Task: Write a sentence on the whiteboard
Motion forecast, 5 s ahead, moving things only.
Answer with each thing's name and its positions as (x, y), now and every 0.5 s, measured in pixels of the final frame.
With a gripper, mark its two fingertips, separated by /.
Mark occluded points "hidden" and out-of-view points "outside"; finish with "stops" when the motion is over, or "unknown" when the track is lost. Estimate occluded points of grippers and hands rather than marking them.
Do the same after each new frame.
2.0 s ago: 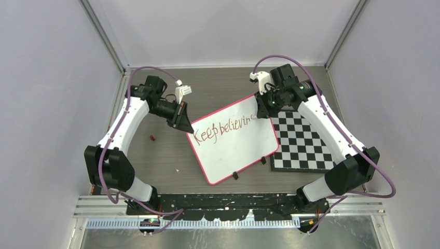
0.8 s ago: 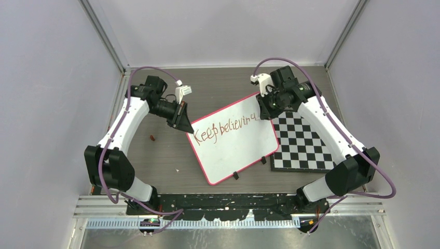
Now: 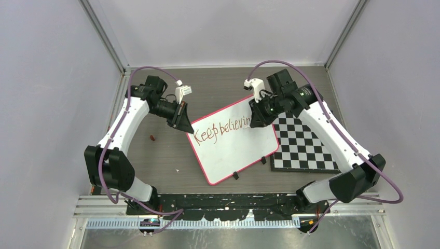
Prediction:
white marker pen: (252, 126) (242, 145) (235, 152) (235, 154) (234, 154) (233, 155) (233, 156) (234, 158) (232, 159) (234, 156) (237, 153)
robot's right gripper: (252, 126)/(253, 124) (241, 145)/(242, 143) (234, 152)/(234, 150) (235, 156)/(235, 155) (233, 154)/(234, 152) (231, 155)/(231, 153) (231, 156)/(231, 154) (235, 159)/(235, 157) (231, 159)/(231, 158) (234, 156)/(235, 154) (235, 155)/(235, 153)

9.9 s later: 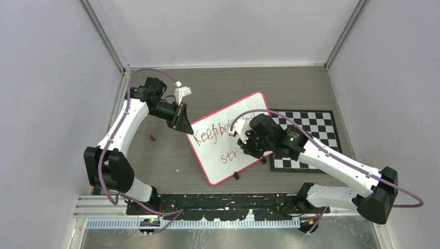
white marker pen: (247, 150) (245, 148) (246, 149) (247, 150) (247, 148) (246, 148) (248, 147) (250, 145) (251, 146) (252, 145) (254, 145)
robot's right gripper: (246, 151)/(246, 149) (245, 149)/(246, 147) (245, 149)/(245, 148) (247, 151)/(248, 149) (248, 148)/(249, 146) (245, 149)/(246, 148) (249, 146)/(250, 145) (250, 146)/(251, 144) (251, 148)/(252, 147) (252, 143)/(253, 142) (255, 147)/(256, 146)

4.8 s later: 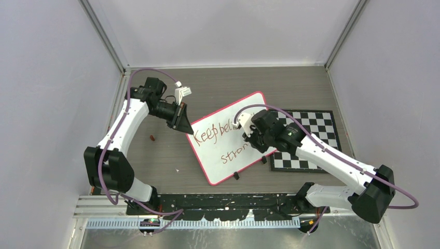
robot's right gripper: (254, 145)/(255, 143) (256, 149)/(257, 147) (258, 142)/(259, 140) (256, 142)/(257, 140) (256, 144)/(257, 143) (258, 143)/(260, 141) (258, 140)/(259, 139) (258, 150)/(259, 149) (255, 151)/(256, 149) (263, 146)/(264, 145) (258, 143)/(259, 141)

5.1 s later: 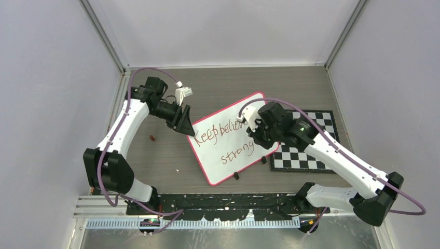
white marker pen: (256, 141) (248, 137) (239, 132) stops
red-brown marker cap: (152, 138) (152, 138) (152, 138) hidden (166, 147) (173, 150) (173, 150) (173, 152) (173, 156) hidden hidden
robot's left gripper: (190, 130)/(195, 134) (145, 115)/(156, 120) (144, 134)/(152, 138) (151, 136)/(156, 139) (151, 138)/(154, 140) (158, 134)/(163, 144) (172, 137)/(169, 149) (173, 146)/(169, 154) (171, 152)/(169, 157) (175, 154)/(173, 160) (175, 154)/(173, 159)
robot's right gripper: (257, 141)/(258, 139) (247, 130)/(248, 128) (237, 131)/(238, 130) (236, 132)/(237, 131) (236, 133)/(237, 132) stops

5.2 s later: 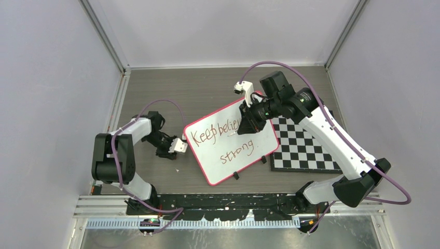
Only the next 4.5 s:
white marker pen: (239, 131) (240, 128) (242, 124) (242, 121) (237, 120) (234, 120) (233, 121) stops
red-brown marker cap: hidden hidden hidden (165, 129) (194, 129) (215, 130) stops
robot's left gripper: (175, 154)/(173, 159) (172, 154)/(170, 160) (168, 160)/(167, 160) (158, 122)/(159, 123) (203, 128)/(203, 129) (214, 131)/(214, 132) stops
robot's right gripper: (239, 131)/(240, 130) (239, 132)/(240, 130) (239, 131)/(240, 130) (241, 119)/(242, 118) (237, 116)/(238, 115) (233, 119)/(234, 119) (233, 121)/(234, 121) (233, 123)/(234, 123) stops

